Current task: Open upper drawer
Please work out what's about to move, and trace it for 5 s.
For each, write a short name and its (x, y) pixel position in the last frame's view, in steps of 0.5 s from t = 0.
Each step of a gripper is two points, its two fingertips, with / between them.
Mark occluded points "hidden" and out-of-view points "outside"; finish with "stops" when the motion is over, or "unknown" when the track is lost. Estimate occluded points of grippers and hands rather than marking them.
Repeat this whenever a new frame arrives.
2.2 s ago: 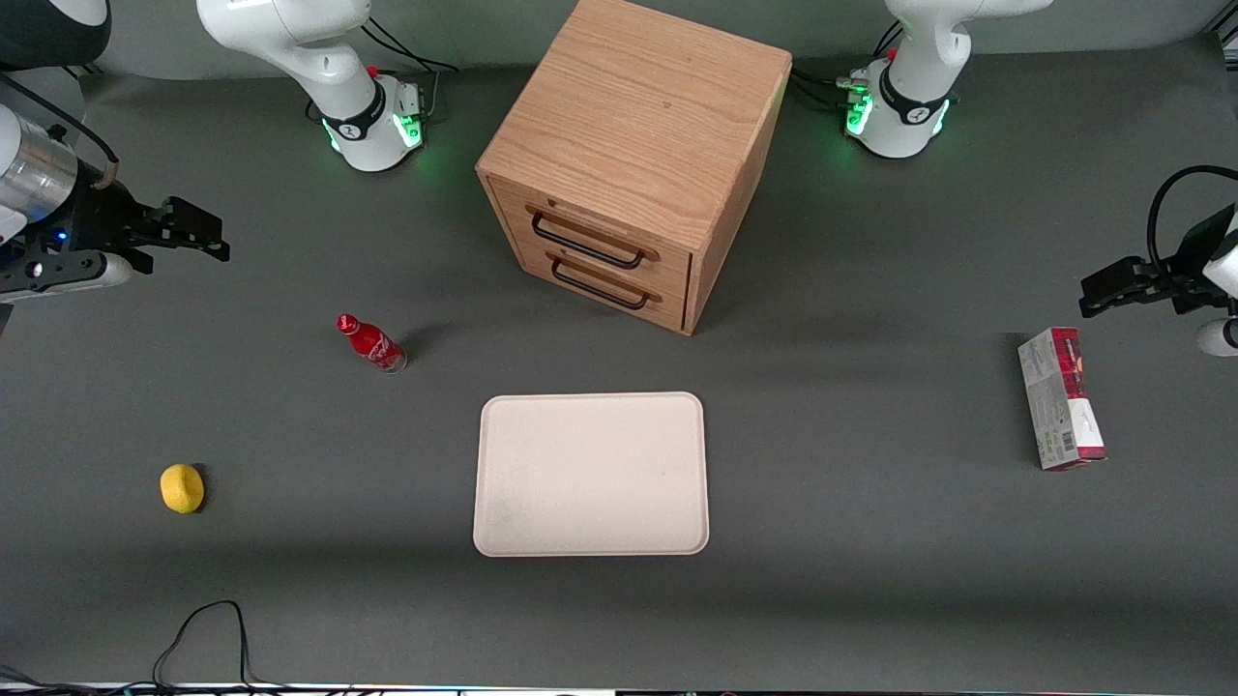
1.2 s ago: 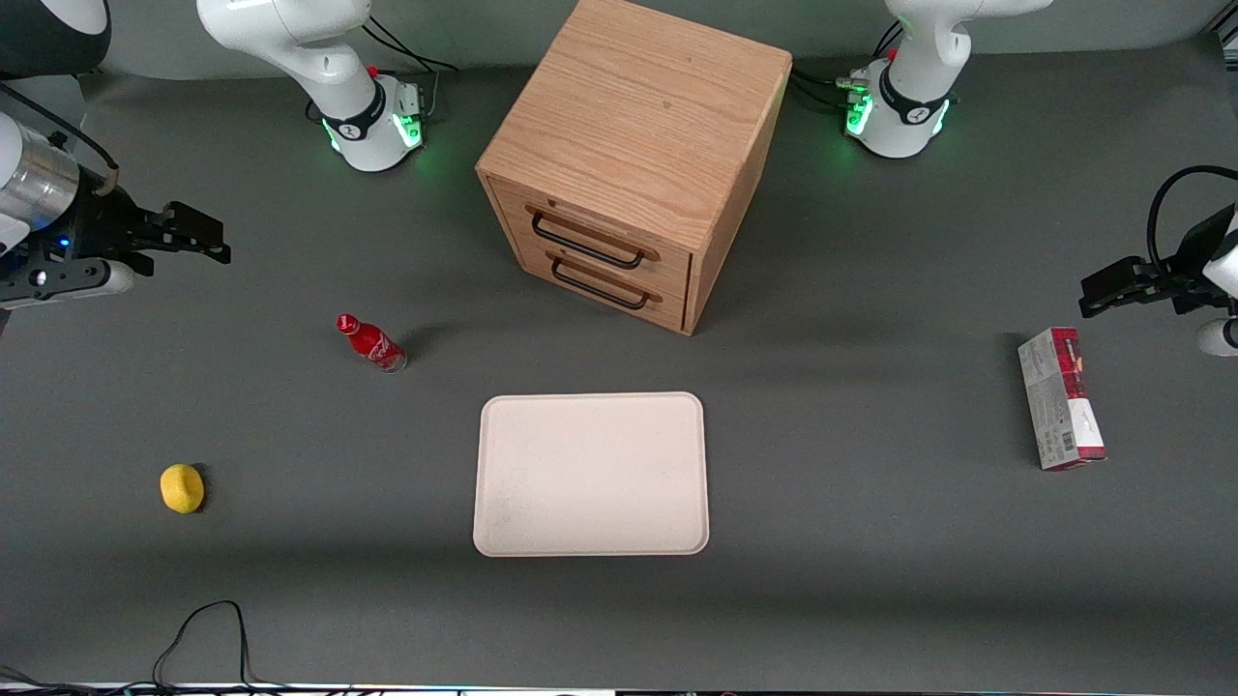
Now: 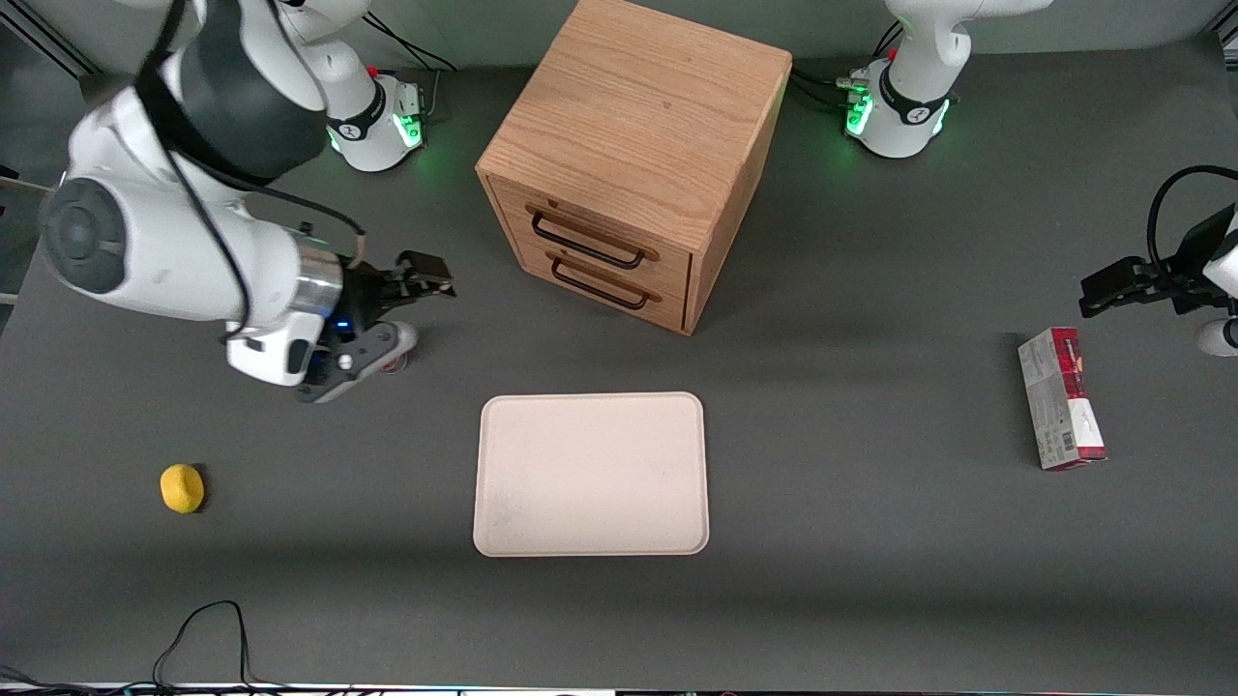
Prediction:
upper wooden drawer with black handle: (625, 164) (625, 164) (625, 164) (625, 164) (625, 164) (625, 164) (625, 164) (625, 164) (623, 167) (612, 190) (600, 214)
gripper: (396, 330)/(453, 292) (501, 308)/(540, 250) (527, 292)/(553, 229) (538, 287)/(560, 227) (543, 290)/(565, 232) (551, 290)/(572, 234) (558, 288)/(580, 232) (561, 296)/(583, 241) (559, 301)/(581, 247) (536, 336)/(561, 284) (527, 352)/(553, 300)

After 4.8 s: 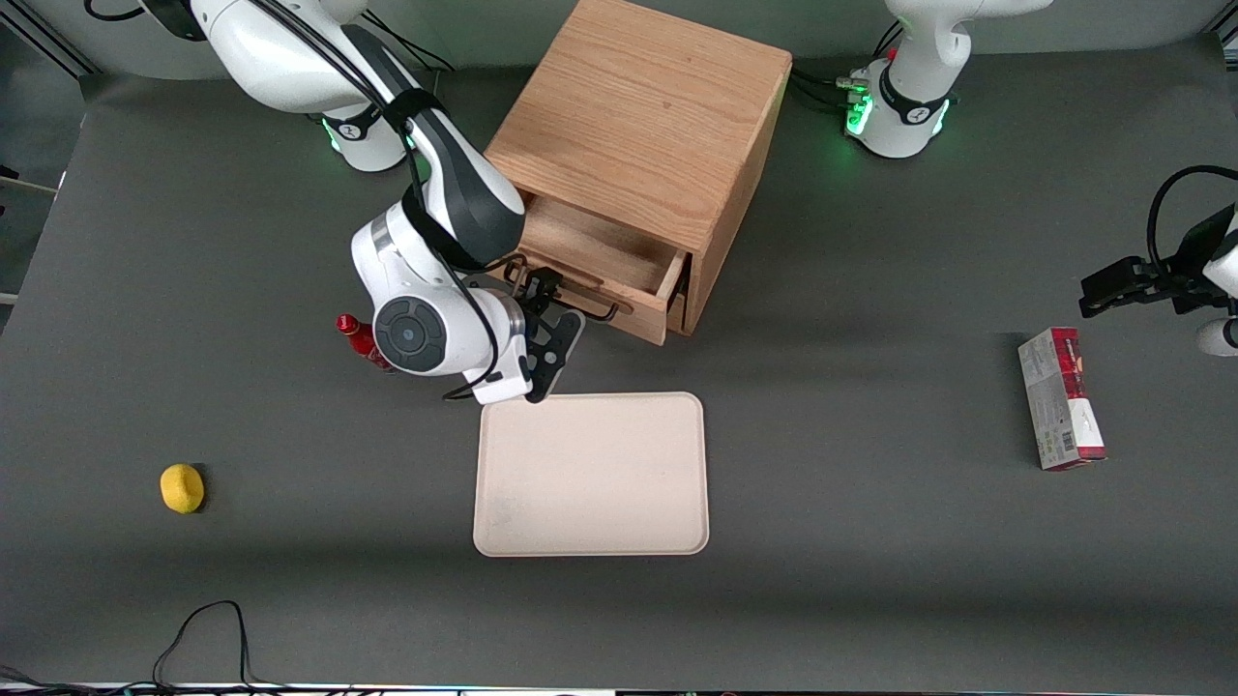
upper wooden drawer with black handle: (604, 207) (596, 222) (592, 229) (582, 248) (572, 266) (563, 283) (555, 300) (550, 310) stops
gripper: (529, 347)/(555, 295) (520, 363)/(547, 310) (518, 374)/(546, 321) (500, 398)/(529, 345) (488, 414)/(518, 362) (477, 430)/(509, 378) (466, 454)/(500, 403) (463, 464)/(497, 414) (459, 466)/(494, 416) (451, 468)/(485, 415) (394, 459)/(437, 410)

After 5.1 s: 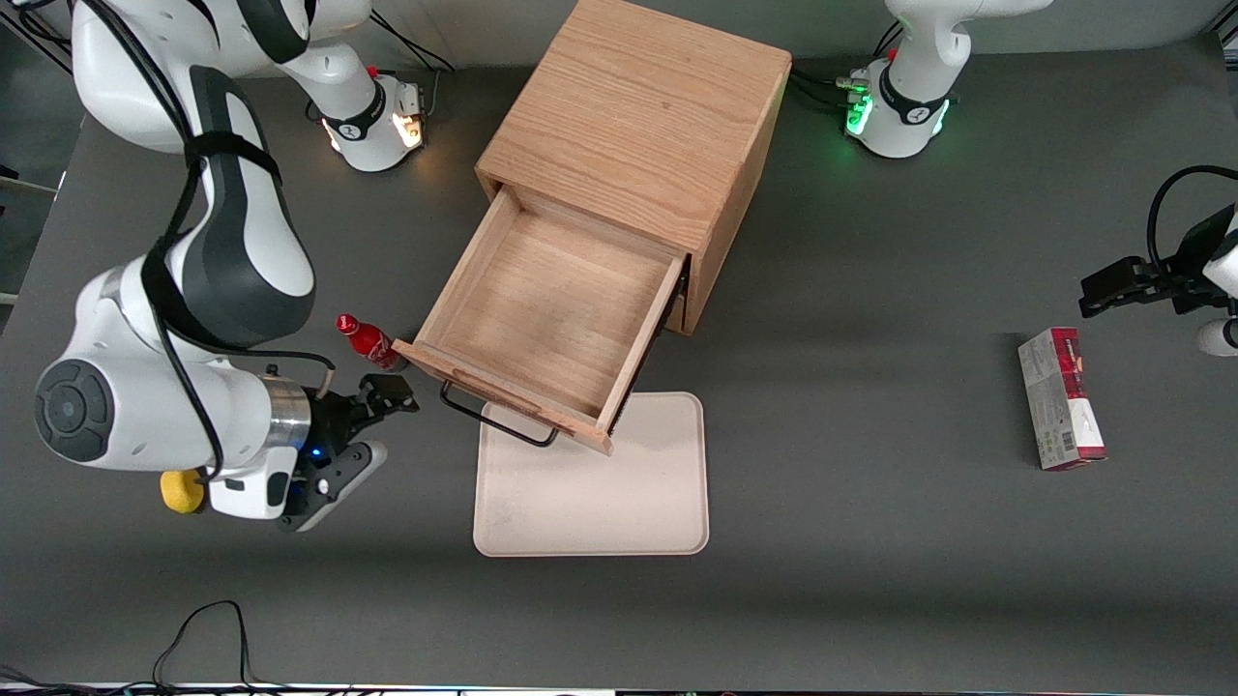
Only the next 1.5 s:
gripper: (367, 453)/(415, 408) (285, 379)/(347, 353) (230, 317)/(295, 305) (203, 298)/(269, 286)

